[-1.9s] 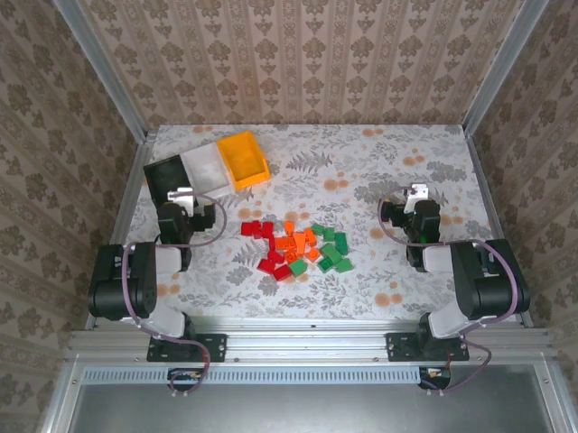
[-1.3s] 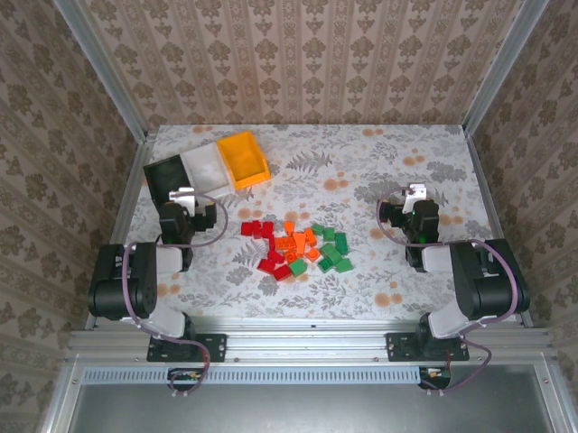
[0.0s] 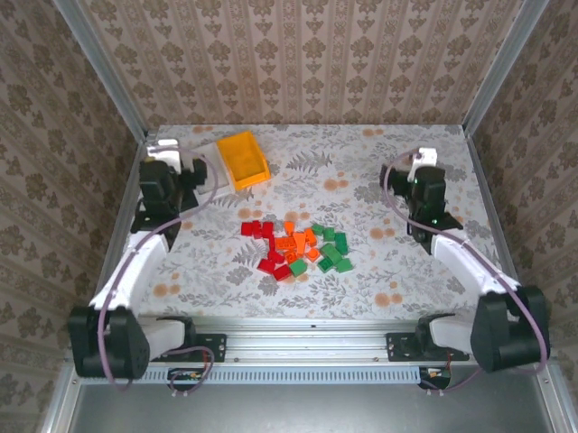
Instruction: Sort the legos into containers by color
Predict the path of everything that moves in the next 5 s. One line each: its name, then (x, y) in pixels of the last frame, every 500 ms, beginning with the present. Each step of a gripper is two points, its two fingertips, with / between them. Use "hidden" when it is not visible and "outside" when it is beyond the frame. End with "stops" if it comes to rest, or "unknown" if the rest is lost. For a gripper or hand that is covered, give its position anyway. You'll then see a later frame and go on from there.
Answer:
black, white and yellow joined bins: (207, 172) (207, 172) (210, 172) (230, 170) (258, 175) (287, 179) stops
robot's left gripper: (159, 159)/(195, 157) (151, 165)/(169, 151) (182, 173)/(194, 166) (209, 171)/(214, 169) (257, 168)/(263, 168) (265, 175)/(271, 174) (266, 175)/(276, 174) (254, 165)/(277, 164) (206, 206)/(234, 199) (208, 220)/(234, 209) (230, 236)/(251, 224)
robot's right gripper: (391, 166)/(426, 169) (399, 179)/(412, 188) (385, 187)/(397, 194) (365, 198)/(377, 202) (356, 216)/(367, 218) (336, 234)/(349, 234) (324, 252)/(339, 248) (323, 250)/(337, 245) (324, 250)/(332, 247) (322, 221)/(331, 219) (328, 172)/(336, 171)

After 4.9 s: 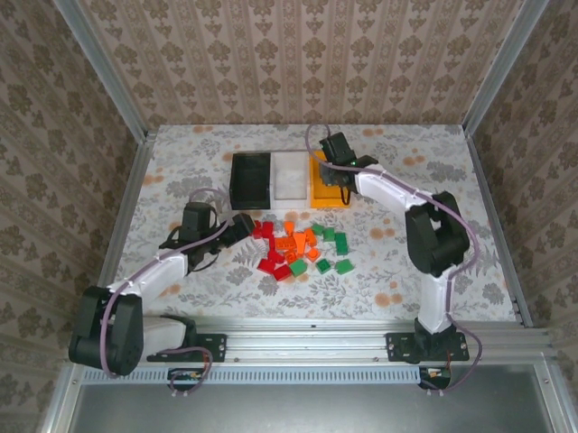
long dark green lego: (340, 243) (340, 243) (340, 243) hidden hidden hidden (329, 189) stops
robot's left gripper: (230, 237)/(251, 224) (226, 233)/(249, 222) (237, 239)/(261, 230) (246, 245)/(269, 239) (242, 242)/(267, 235) (228, 236)/(252, 225) (226, 241)/(249, 229) (250, 245)/(273, 238) (267, 249)/(290, 245) (261, 244)/(286, 239) (254, 239)/(279, 234)
robot's right gripper: (329, 172)/(337, 171) (324, 171)/(336, 169) (330, 222)/(348, 217) (333, 250)/(350, 245) (344, 236)/(352, 234) (327, 179)/(335, 178) (327, 177)/(342, 174) (337, 256)/(359, 249) (337, 272)/(357, 266) (341, 270)/(359, 267) (344, 266)/(356, 264)

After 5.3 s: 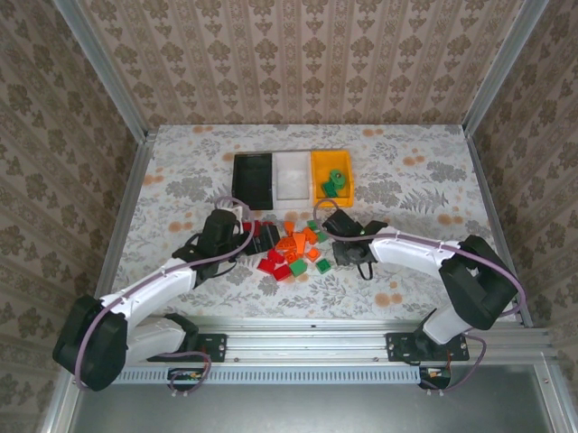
orange lego brick: (310, 235) (310, 235) (310, 235) (310, 235) (305, 233) (299, 228) stops
robot's left gripper: (252, 239)/(276, 233) (227, 242)/(249, 228) (223, 253)/(245, 237) (257, 248)/(279, 242) stops
robot's right gripper: (344, 254)/(355, 252) (328, 180)/(339, 179) (325, 179)/(342, 178) (323, 244)/(336, 240) (318, 236)/(331, 233) (312, 227)/(325, 224) (315, 228)/(326, 226) (311, 221)/(327, 217) (314, 230)/(329, 224) (315, 224)/(328, 219) (324, 226)/(332, 223)

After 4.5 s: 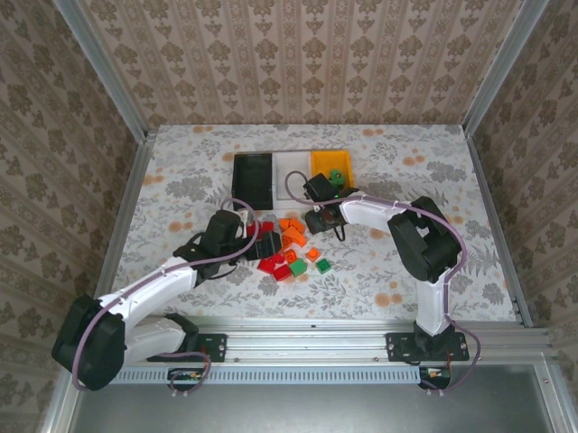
robot's left gripper: (254, 245)/(278, 241) (254, 245)/(279, 241) (248, 215)/(272, 209) (245, 217)/(269, 209) (240, 235)/(263, 227) (235, 245)/(258, 236) (233, 246)/(257, 237) stops
robot's right gripper: (315, 224)/(328, 219) (324, 226)/(332, 223) (326, 169)/(334, 168) (325, 172)/(339, 170) (304, 193)/(316, 190) (294, 238)/(305, 232) (294, 241)/(307, 234) (300, 244)/(307, 240) (298, 237)/(306, 232) (296, 244)/(304, 239) (297, 240)/(302, 237)

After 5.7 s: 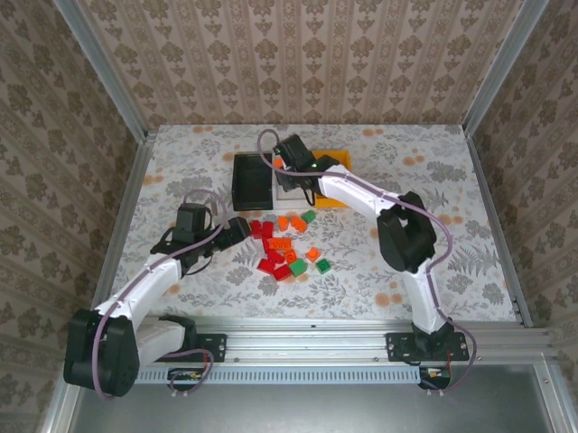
long orange sloped lego: (283, 169) (291, 193) (291, 193) (291, 193) (291, 193) (291, 193) (291, 193) (291, 193) (291, 193) (291, 193) hidden
robot's left gripper: (223, 241)/(246, 229) (222, 239)/(245, 227) (233, 246)/(256, 235) (239, 249)/(262, 239) (239, 249)/(262, 239) (238, 249)/(262, 239) (238, 249)/(261, 239) (226, 237)/(249, 224) (224, 238)/(247, 225) (235, 243)/(257, 231) (237, 245)/(260, 233)
robot's right gripper: (286, 176)/(290, 174) (291, 184)/(301, 180) (303, 217)/(318, 212) (303, 253)/(319, 244) (306, 257)/(321, 248) (307, 253)/(320, 247) (312, 251)/(320, 247) (285, 173)/(293, 170) (284, 179)/(298, 174) (289, 210)/(298, 206) (292, 224)/(303, 217)

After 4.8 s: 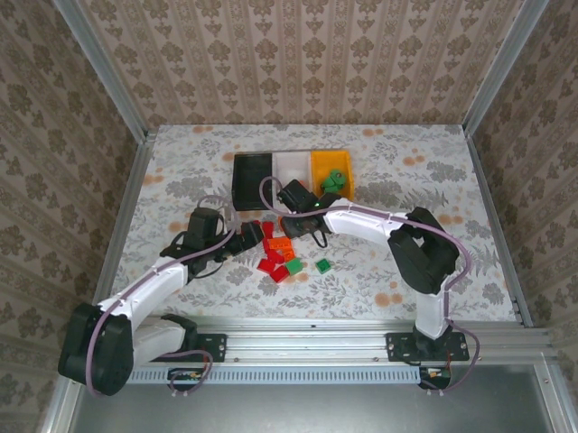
robot's left gripper: (238, 245)/(261, 234) (236, 244)/(259, 233) (236, 244)/(259, 233) (227, 244)/(250, 231) (223, 246)/(245, 233) (228, 247)/(251, 234) stops
robot's right gripper: (290, 227)/(301, 221) (291, 227)/(302, 220) (294, 226)/(299, 223) (292, 171)/(298, 169) (288, 179)/(299, 175) (277, 211)/(293, 207) (277, 219)/(291, 219) (282, 220)/(291, 221) (283, 224)/(291, 223) (287, 176)/(295, 176) (288, 178)/(303, 176)

